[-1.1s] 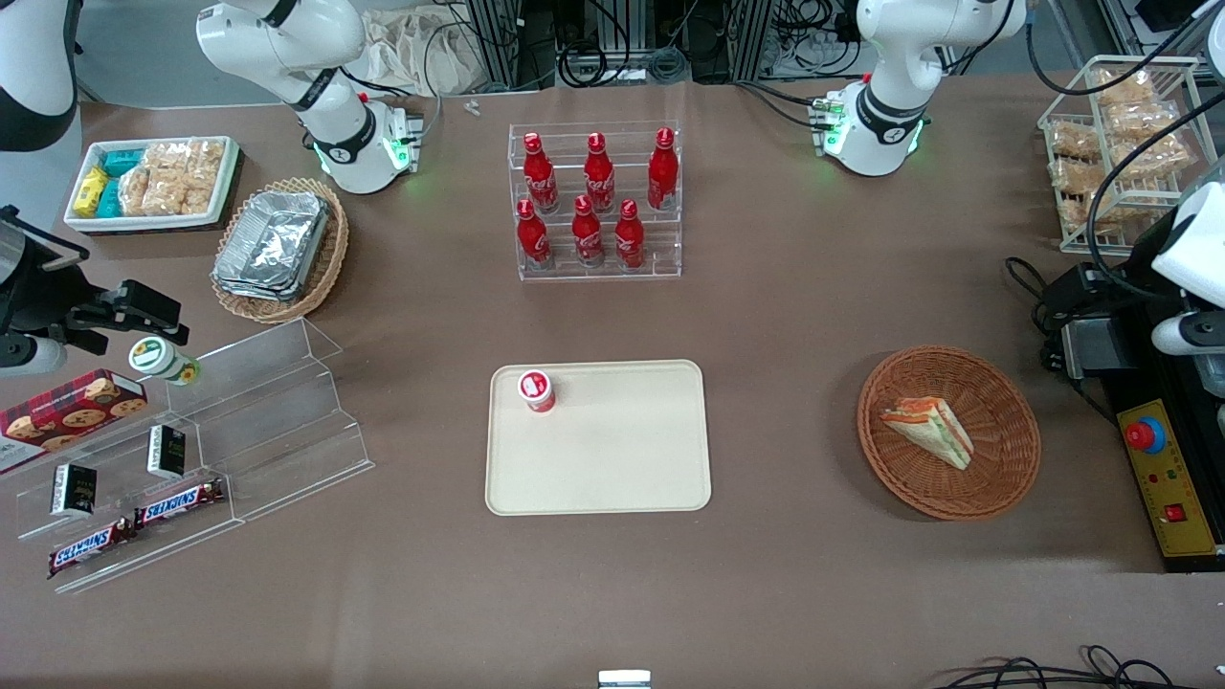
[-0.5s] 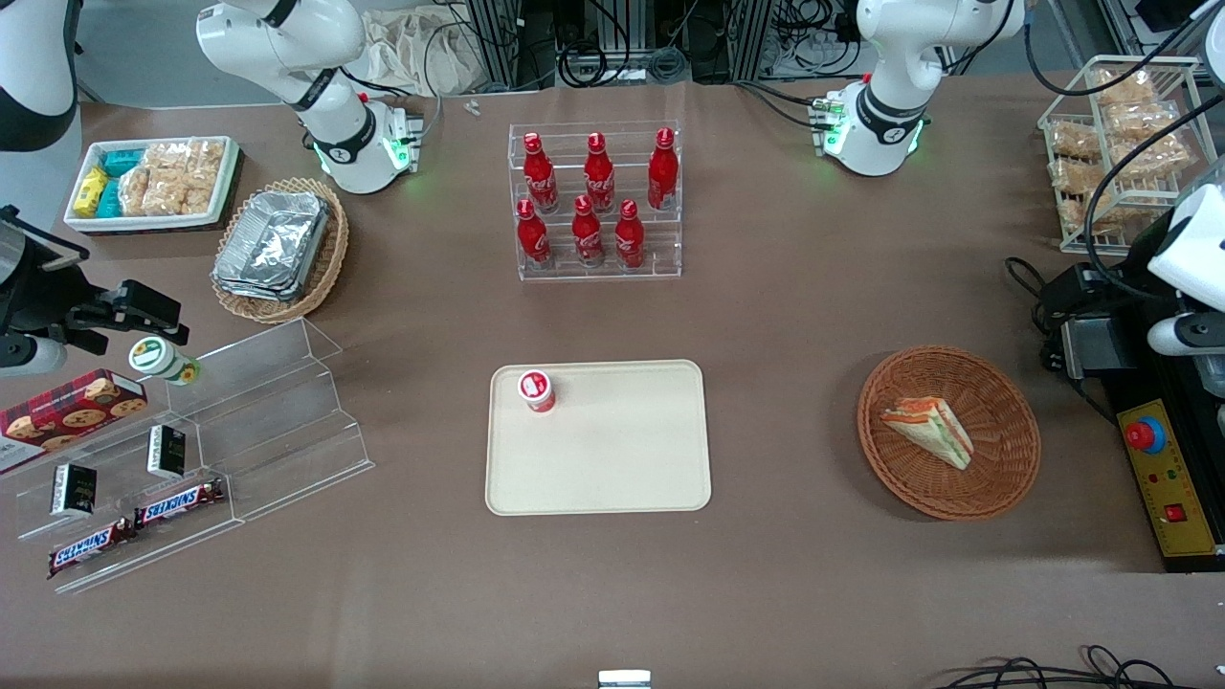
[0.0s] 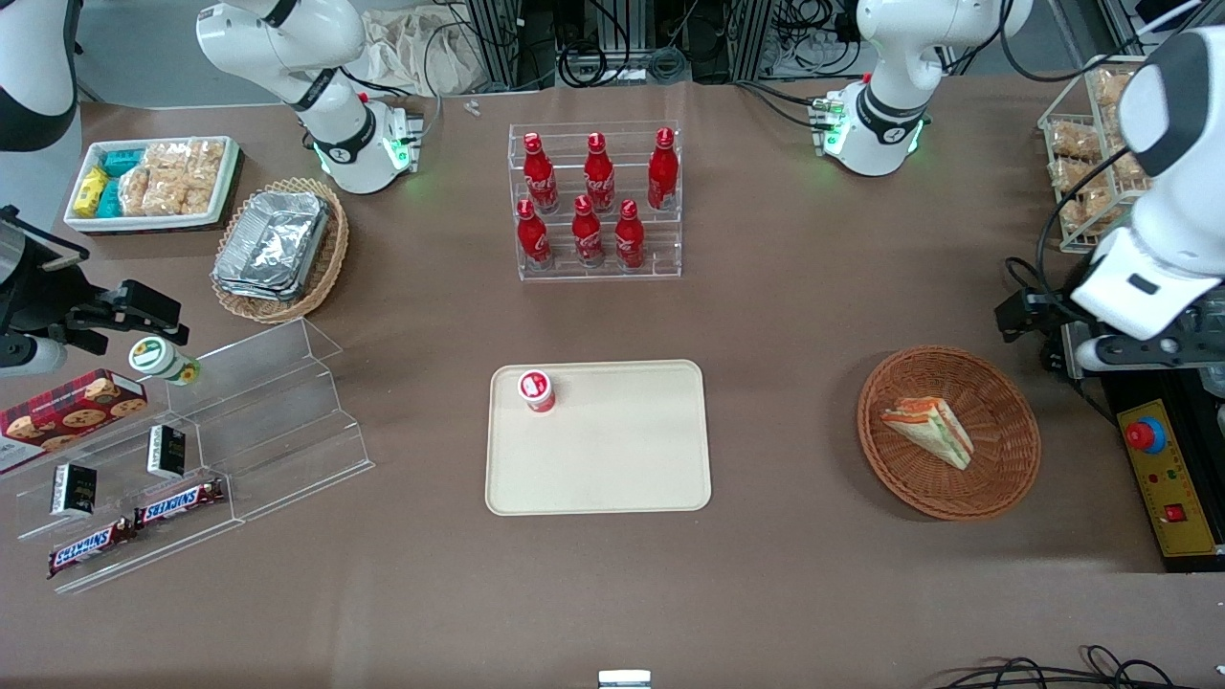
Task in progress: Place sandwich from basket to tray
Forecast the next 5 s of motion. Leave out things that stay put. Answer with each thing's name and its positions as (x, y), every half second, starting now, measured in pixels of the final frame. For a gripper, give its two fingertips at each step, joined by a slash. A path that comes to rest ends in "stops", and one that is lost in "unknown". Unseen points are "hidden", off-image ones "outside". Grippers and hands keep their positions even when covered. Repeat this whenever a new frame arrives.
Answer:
wrapped triangular sandwich: (930, 431) (930, 431) (930, 431) (930, 431) (932, 431) (933, 431) (943, 405) (958, 360) (896, 349) (780, 382) (715, 413)
gripper: (1004, 339)/(1082, 335) (963, 368)/(1023, 354) (943, 415)/(987, 387) (933, 429)/(969, 396) (924, 437)/(958, 404) (930, 436)/(950, 417) (954, 418)/(963, 408) (1001, 355)/(1009, 349) (881, 341)/(891, 339) (753, 365)/(763, 366) (696, 403)/(705, 404)

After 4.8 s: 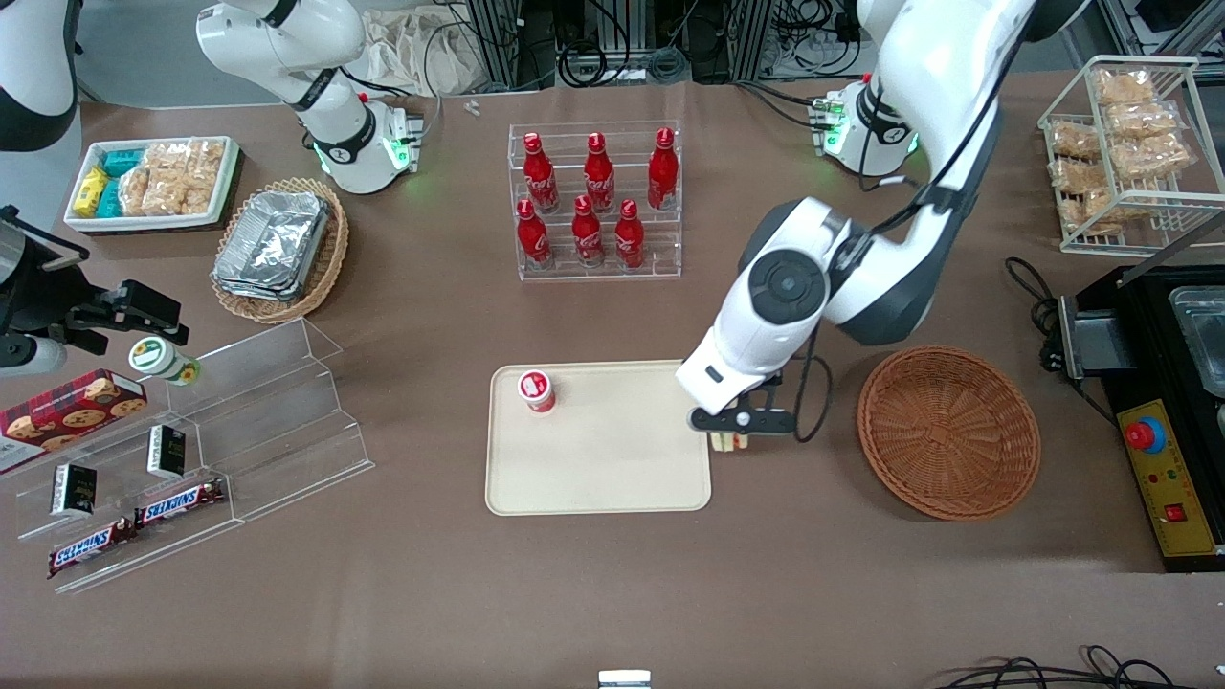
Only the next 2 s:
wrapped triangular sandwich: (725, 408) (701, 419) (680, 429) stops
gripper: (714, 392)/(724, 392) (679, 415)/(688, 415) (671, 421)/(684, 422) (673, 396)/(725, 400) (807, 341)/(877, 348)

